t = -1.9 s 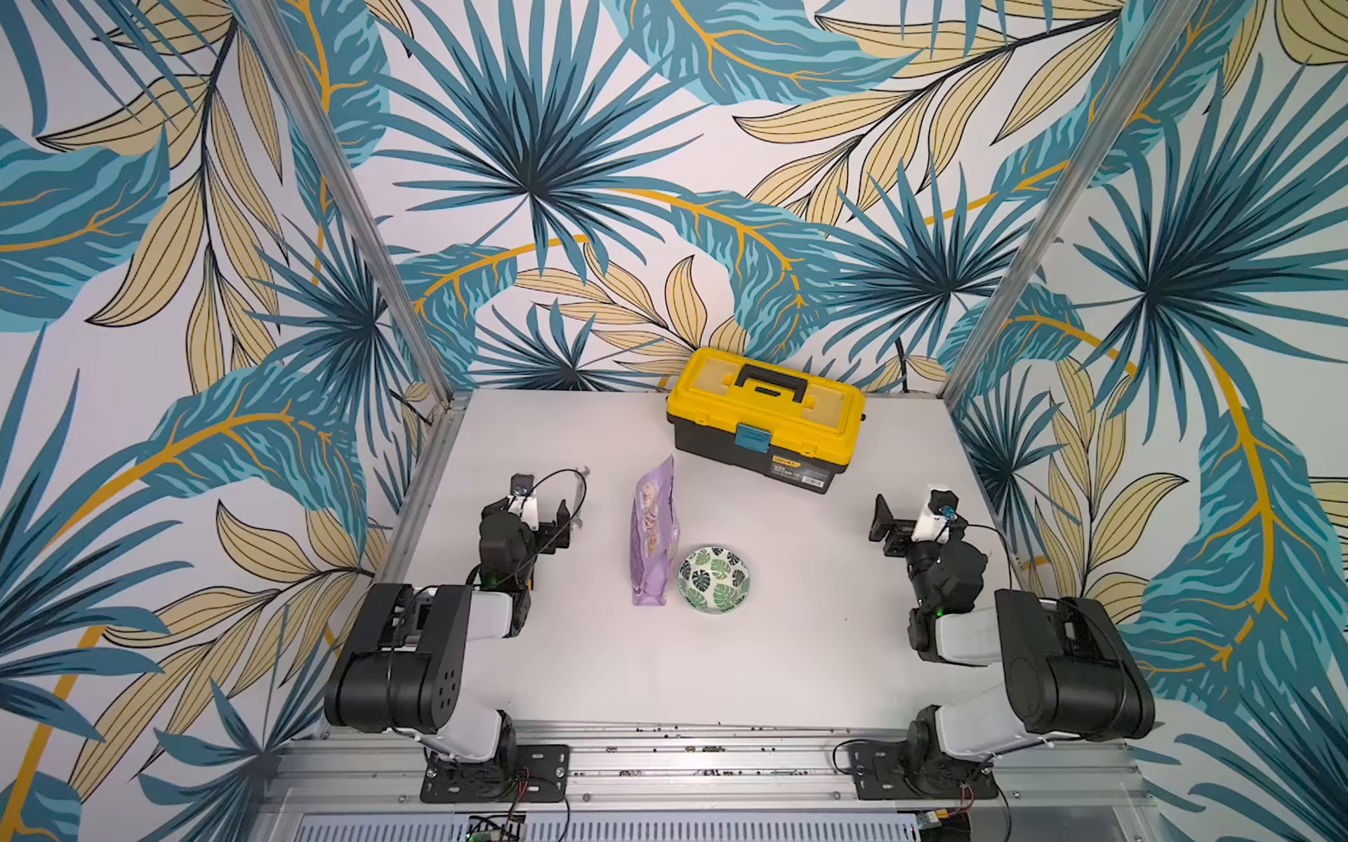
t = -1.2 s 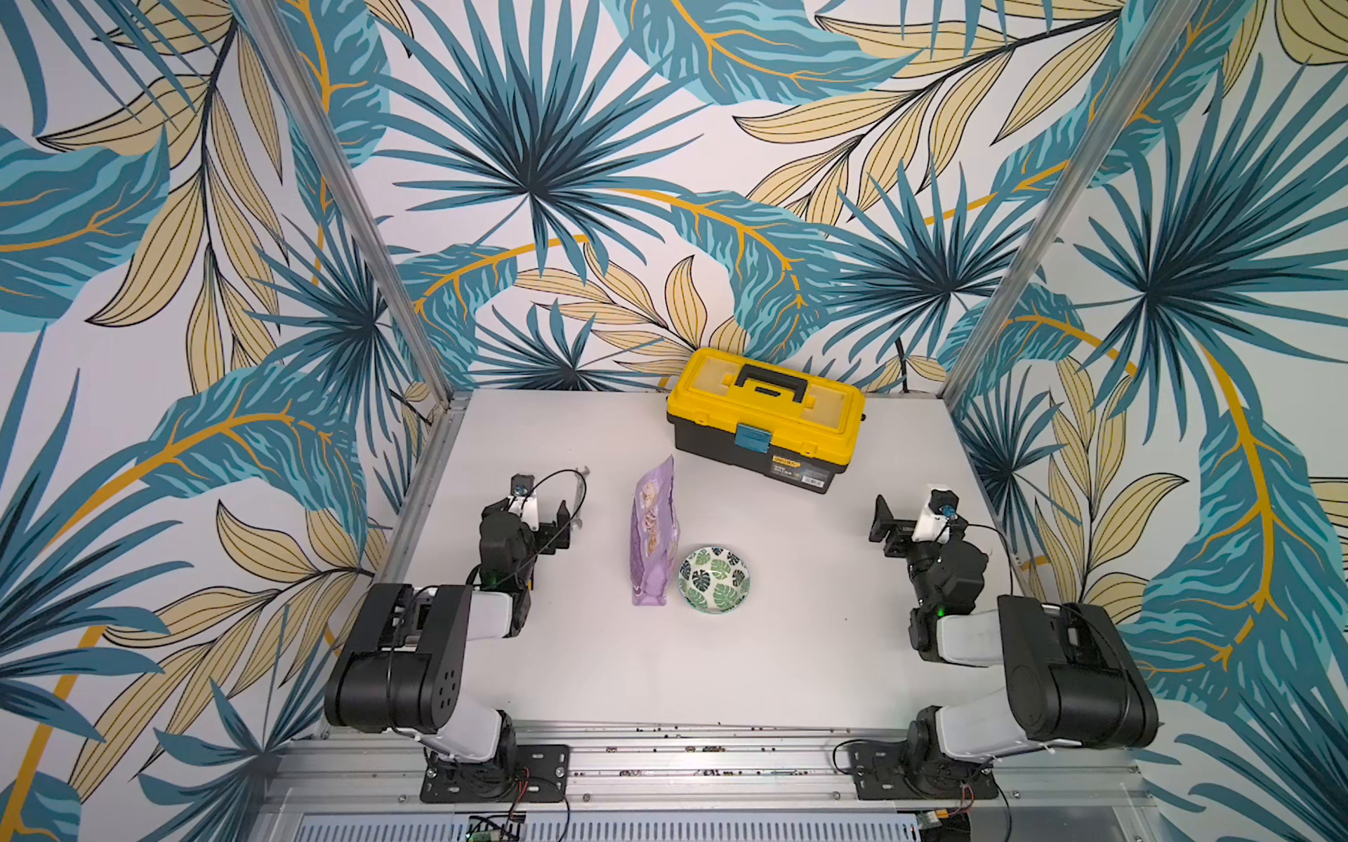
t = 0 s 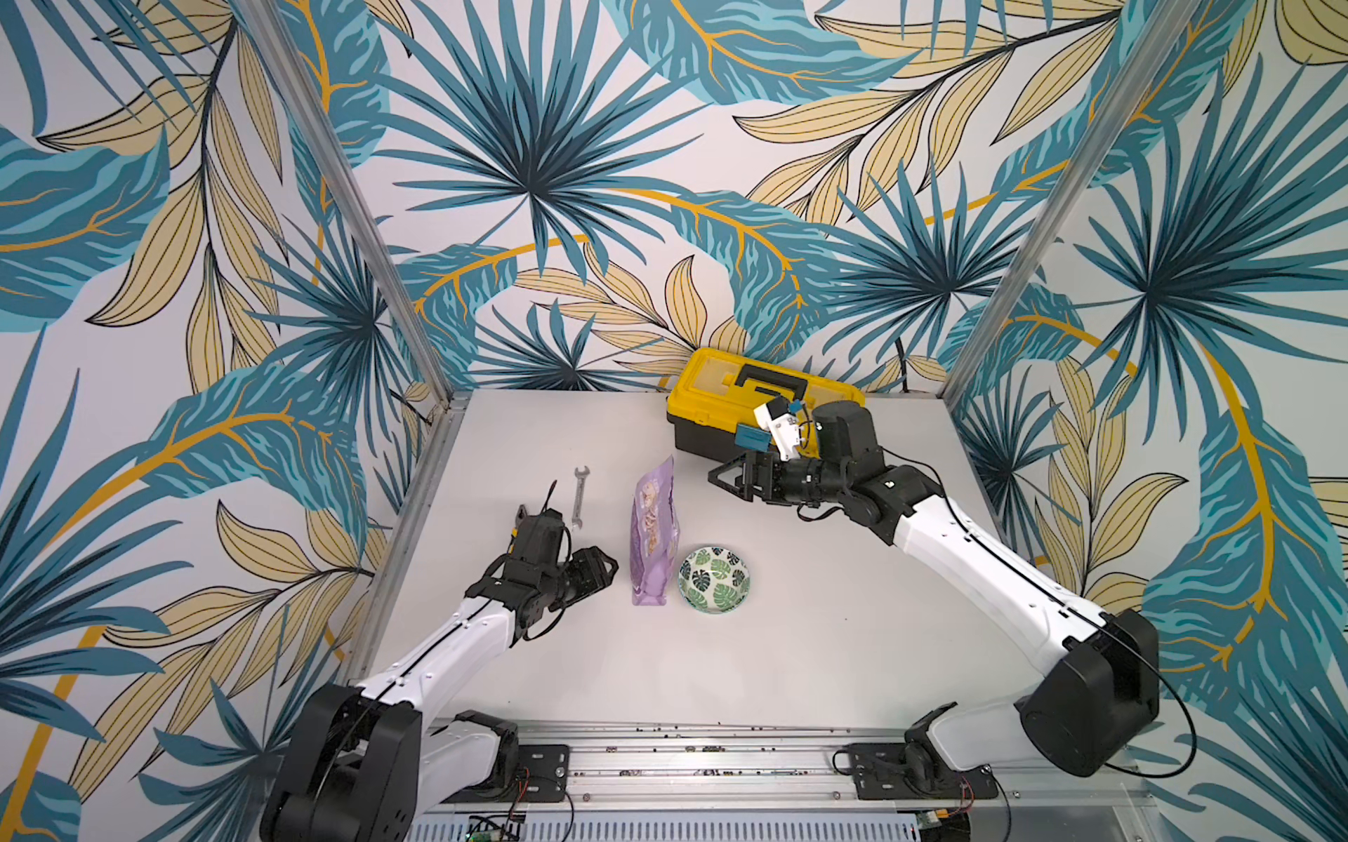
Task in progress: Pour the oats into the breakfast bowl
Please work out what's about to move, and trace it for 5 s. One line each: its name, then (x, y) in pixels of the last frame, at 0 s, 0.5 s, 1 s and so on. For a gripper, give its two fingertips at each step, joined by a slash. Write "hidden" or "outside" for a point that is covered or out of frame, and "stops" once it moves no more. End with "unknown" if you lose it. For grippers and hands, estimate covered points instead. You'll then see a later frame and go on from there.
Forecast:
purple oats bag: (655, 535) (656, 534) (670, 530) (704, 528) stops
green leaf-patterned bowl: (712, 579) (712, 579) (723, 579) (754, 587) stops
robot's left gripper: (591, 579)/(616, 566) (609, 583)/(631, 570) (622, 571)/(645, 560) (656, 560)/(681, 551) (644, 548)/(674, 539) (638, 550)/(669, 542) (637, 547)/(668, 539) (662, 494)/(693, 486) (693, 484)/(724, 479) (702, 488)/(723, 485) (714, 485)/(715, 485)
robot's right gripper: (709, 476)/(735, 481) (656, 484)/(684, 486) (676, 502)/(678, 502) (707, 500)/(716, 499) (730, 477)/(753, 481) (730, 485)/(737, 486) (732, 487)/(733, 487) stops

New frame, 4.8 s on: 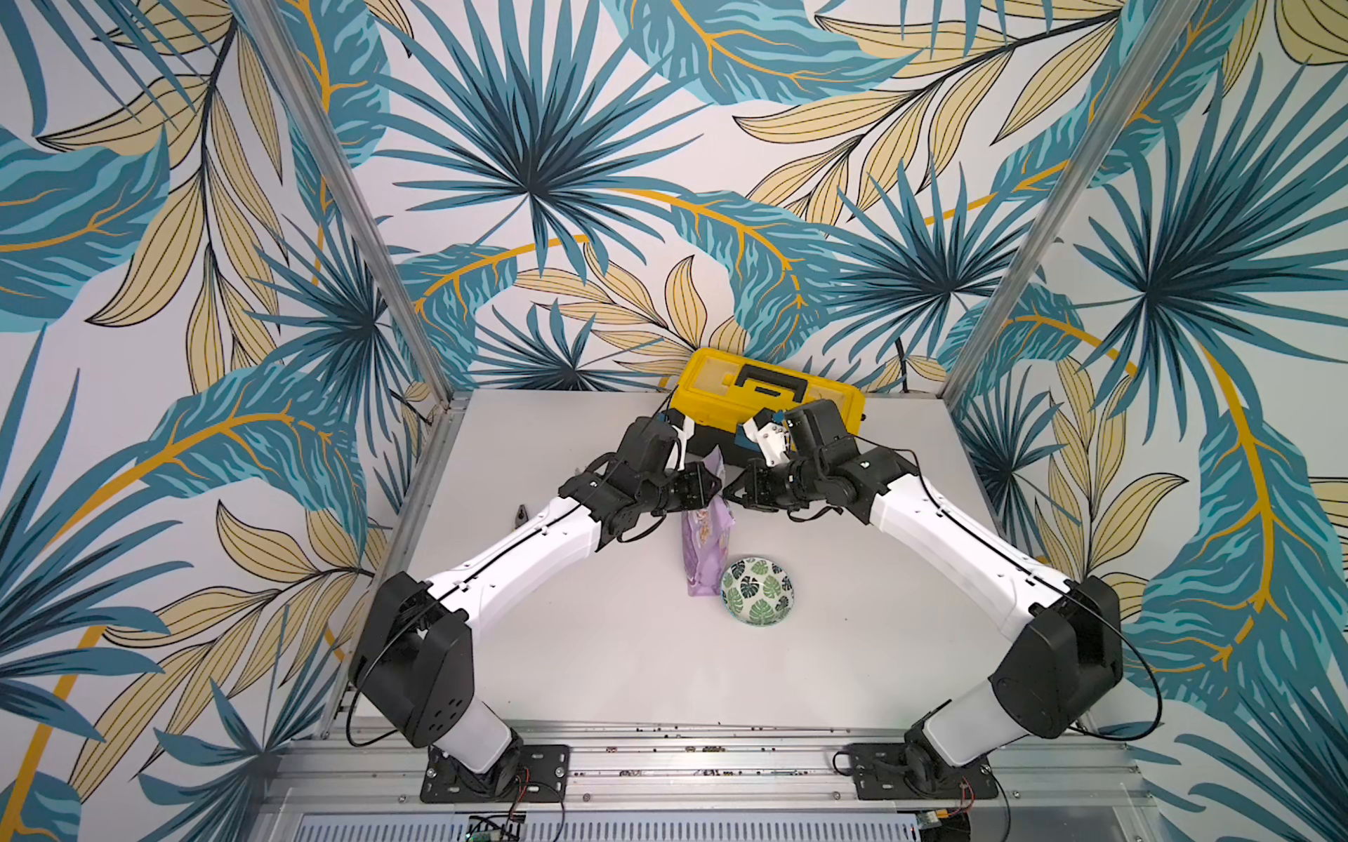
robot's right gripper: (725, 494)/(726, 494) (718, 493)/(730, 495) (719, 477)/(732, 481) (711, 474)/(716, 476) (717, 475)/(718, 476) (721, 476)/(723, 476) (746, 475)/(756, 476) (710, 460)/(725, 464) (705, 474)/(715, 477) (706, 476)/(707, 477) (717, 482)/(718, 482)

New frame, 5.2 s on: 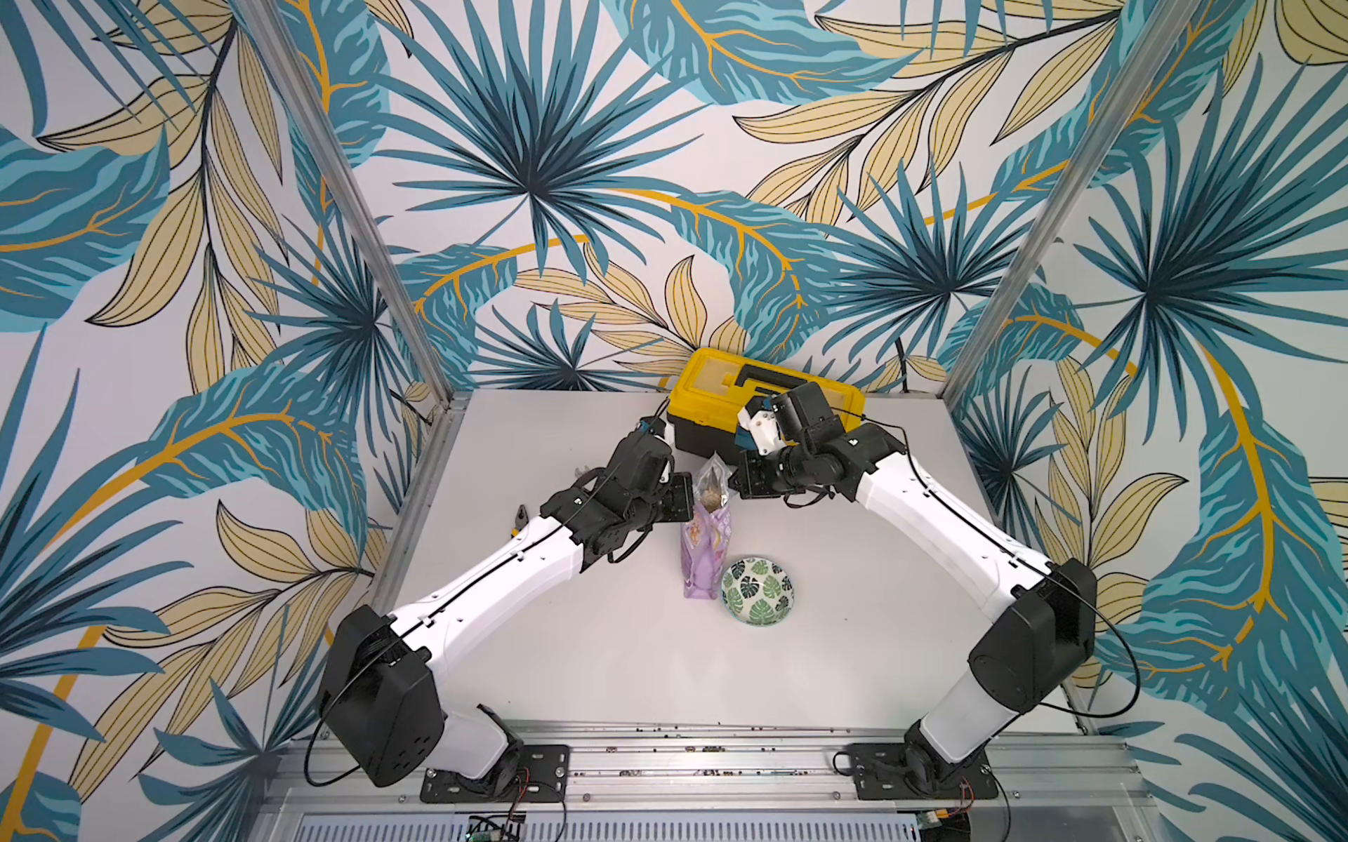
purple oats bag: (706, 530) (706, 528) (706, 526) (706, 526) (713, 523) (715, 521) (712, 520) (707, 520) (702, 520) (681, 529) (659, 545)
robot's left gripper: (687, 489)/(688, 488) (670, 486)/(681, 486) (679, 473)/(713, 474) (677, 485)/(696, 489) (652, 479)/(662, 482) (651, 479)/(690, 489) (675, 474)/(714, 481) (689, 483)/(706, 486) (677, 481)/(683, 484) (662, 491)/(664, 492) (638, 513)/(640, 513)
robot's right gripper: (732, 483)/(733, 483) (735, 481)/(736, 481) (724, 481)/(726, 481) (731, 480)/(732, 479) (748, 479)/(750, 478) (736, 476)/(738, 476) (732, 476)/(734, 475) (726, 474)/(728, 474) (741, 474)/(742, 474) (712, 466)/(723, 465) (701, 517)/(733, 487)

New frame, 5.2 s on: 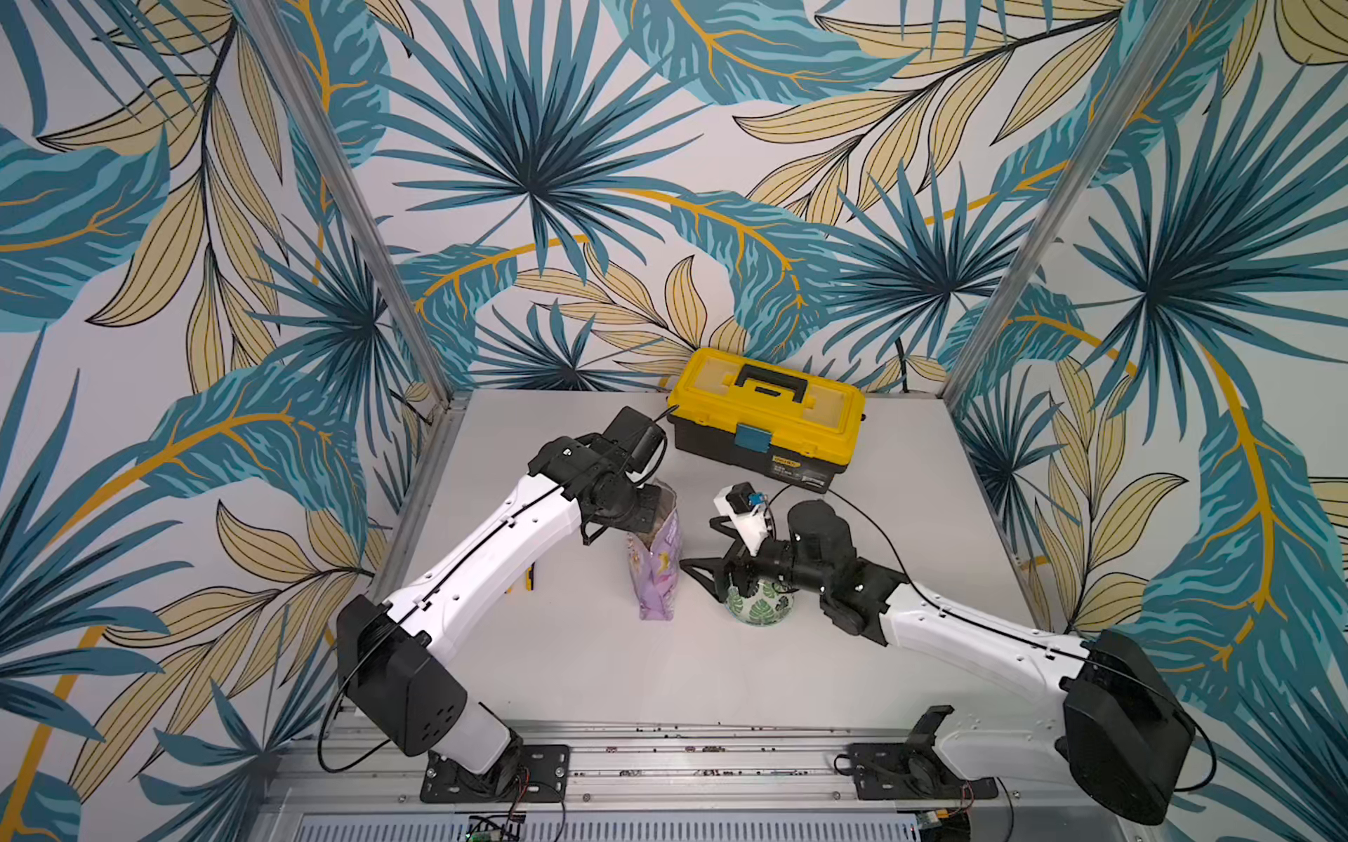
purple oats bag: (655, 549) (653, 547) (648, 547) (639, 548) (628, 551) (640, 547) (642, 536) (689, 503) (783, 482) (800, 525) (805, 532)
robot's left gripper: (635, 514)/(637, 514) (634, 512)/(636, 512) (634, 511)/(636, 512) (623, 513)/(625, 513) (604, 523)/(607, 524) (573, 513)/(610, 517) (518, 497)/(565, 492) (495, 507)/(562, 496) (511, 500)/(577, 490) (586, 501)/(640, 504) (696, 573)/(727, 575)
robot's right gripper: (681, 562)/(711, 523) (644, 572)/(685, 533) (634, 570)/(678, 538) (629, 567)/(662, 545) (633, 561)/(646, 552) (644, 559)/(657, 549) (652, 560)/(665, 546) (696, 497)/(710, 482) (802, 513)/(819, 501) (820, 559)/(836, 549) (817, 567)/(834, 558)

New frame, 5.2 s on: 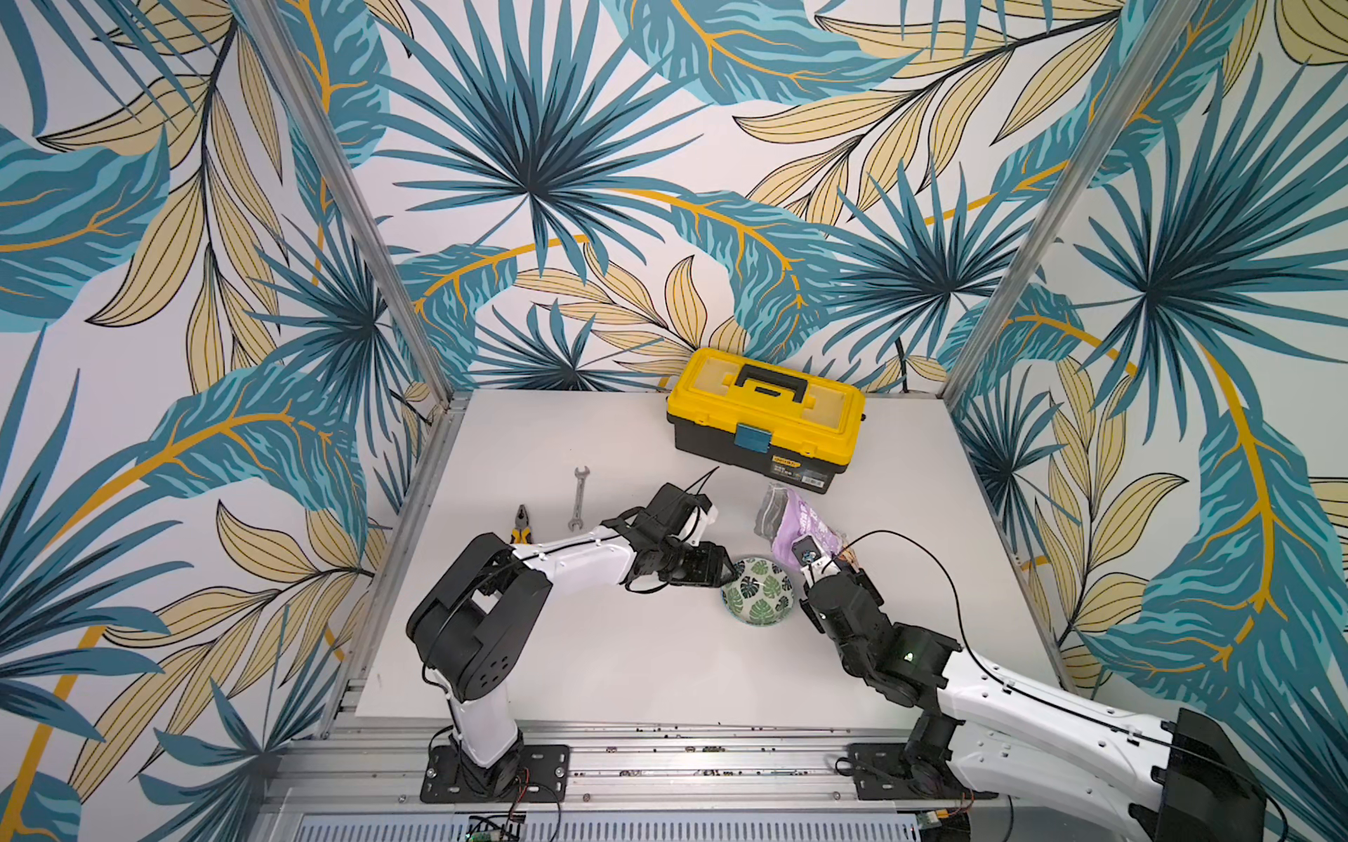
purple oats bag: (807, 535) (804, 535) (800, 535) (788, 541) (774, 549) (770, 546) (763, 540) (758, 536) (755, 534) stops
green leaf-patterned bowl: (756, 589) (745, 585) (726, 577) (711, 576) (698, 579) stops
robot's left gripper: (711, 576)/(737, 577) (729, 577)/(736, 577) (711, 576)/(713, 576) (667, 574)/(669, 574) (647, 572)/(672, 569) (597, 562)/(633, 548) (587, 558)/(622, 540) (577, 558)/(617, 538) stops
robot's right gripper: (817, 566)/(834, 558) (816, 564)/(833, 555) (811, 555)/(827, 544) (789, 560)/(798, 546) (786, 556)/(789, 541) (784, 556)/(781, 542) (778, 547)/(771, 535) (773, 541)/(765, 530) (770, 537)/(761, 526) stops

